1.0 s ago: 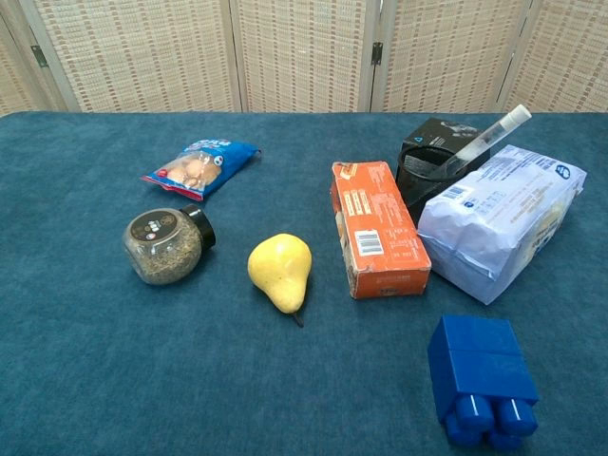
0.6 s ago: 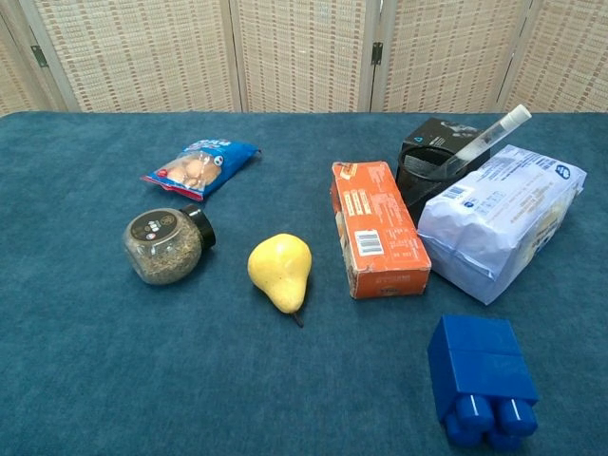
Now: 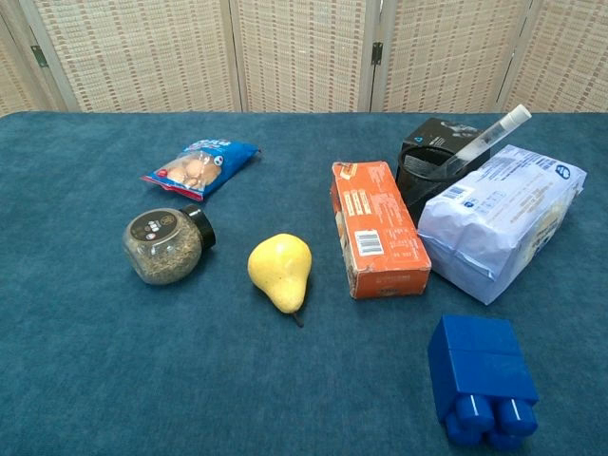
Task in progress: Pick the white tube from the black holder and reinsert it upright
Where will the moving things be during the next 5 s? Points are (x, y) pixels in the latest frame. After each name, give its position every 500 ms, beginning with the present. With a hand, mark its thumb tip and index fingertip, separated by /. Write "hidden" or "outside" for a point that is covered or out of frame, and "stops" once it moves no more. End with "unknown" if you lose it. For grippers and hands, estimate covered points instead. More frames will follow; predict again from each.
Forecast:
translucent tube with white cap: (465, 156) (465, 156) (465, 156) (465, 156) (464, 156) (462, 147) (469, 99) (515, 39) (546, 43) (560, 31) (561, 48)
robot hand with orange fingertips: outside (601, 152)/(581, 103) (516, 158)/(514, 114) (489, 158)/(489, 131) (473, 156)/(475, 138) (467, 147)/(469, 131) (478, 94)/(480, 76) (535, 26)/(534, 18) (562, 32)/(564, 17) (576, 19)/(575, 7) (572, 43)/(575, 21)

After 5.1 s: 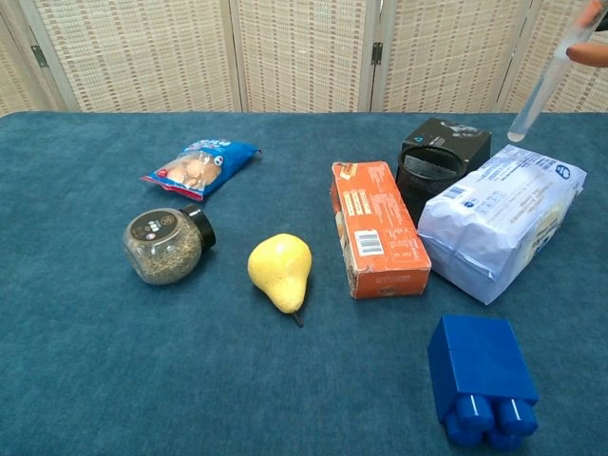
translucent tube with white cap: (561, 55) (564, 22) (572, 26) (556, 46) (573, 16) (558, 37) (552, 22) (518, 45) (465, 95) (446, 134) (430, 148)
robot hand with orange fingertips: (569, 52)/(574, 27) (579, 10)/(578, 0) (590, 15)/(586, 8) (569, 35)/(571, 19) (594, 5)/(586, 2) (564, 27)/(565, 11) (562, 7)/(561, 0) (524, 30)/(529, 17) (467, 85)/(475, 67) (448, 126)/(455, 98) (490, 126)/(491, 67)

